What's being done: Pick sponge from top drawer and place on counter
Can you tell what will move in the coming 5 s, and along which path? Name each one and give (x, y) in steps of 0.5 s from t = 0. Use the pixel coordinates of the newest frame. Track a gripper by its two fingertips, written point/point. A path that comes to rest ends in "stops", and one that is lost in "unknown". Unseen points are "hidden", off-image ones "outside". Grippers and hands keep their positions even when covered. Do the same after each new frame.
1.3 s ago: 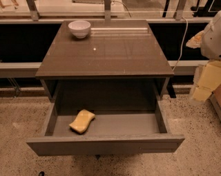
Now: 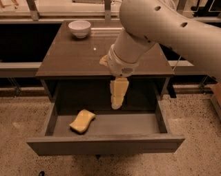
yellow sponge: (82, 121) (82, 121) (82, 121) (82, 121) (82, 121) (82, 121) (82, 121) (81, 121) (80, 120) (81, 115) (88, 105)
robot gripper: (100, 62)/(116, 108) (93, 71)/(110, 112) (85, 79)/(105, 115) (85, 79)/(105, 115) (79, 84)/(101, 119) (68, 93)/(96, 122) (61, 104)/(92, 127) (68, 115)/(89, 127) (70, 118)/(85, 126) (72, 113)/(86, 122) (79, 101)/(93, 114)

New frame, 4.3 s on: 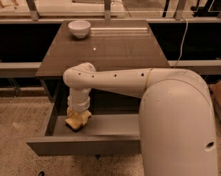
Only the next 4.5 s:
yellow sponge: (78, 119) (86, 108) (93, 98) (101, 84) (103, 73) (104, 69) (104, 68) stops
robot gripper: (70, 117)/(83, 125) (77, 105)/(90, 117) (84, 94)/(97, 108) (91, 79)/(105, 95) (95, 68)/(106, 83) (97, 65)/(105, 77) (97, 64)/(105, 76) (97, 61)/(106, 77) (95, 50)/(108, 73) (94, 42)/(108, 69)

